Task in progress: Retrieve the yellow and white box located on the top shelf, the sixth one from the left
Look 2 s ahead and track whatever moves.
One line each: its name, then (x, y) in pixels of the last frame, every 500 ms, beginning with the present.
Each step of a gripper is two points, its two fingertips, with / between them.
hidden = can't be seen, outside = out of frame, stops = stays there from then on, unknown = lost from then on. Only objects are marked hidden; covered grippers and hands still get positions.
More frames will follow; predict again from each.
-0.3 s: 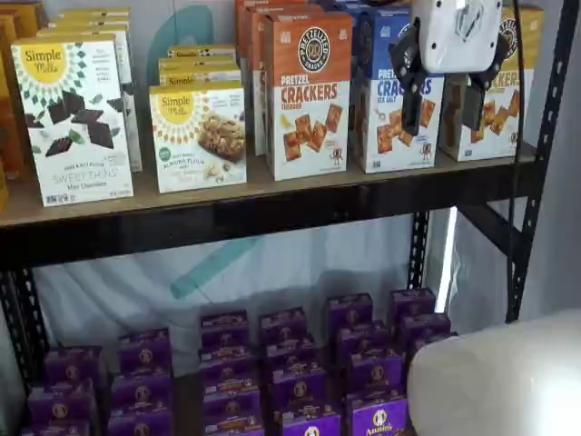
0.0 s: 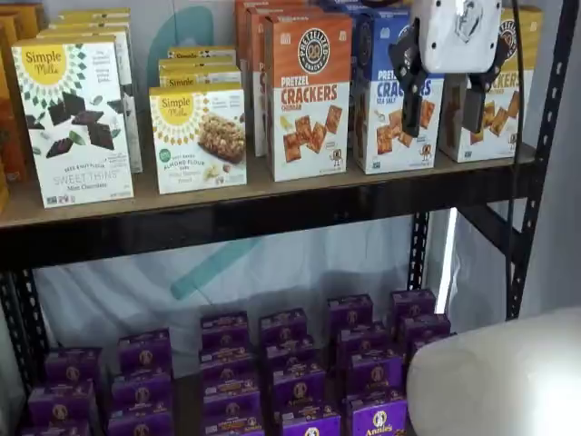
robot gripper: (412, 135)/(473, 132) (421, 136)/(480, 124) (438, 111)/(494, 103) outside outside

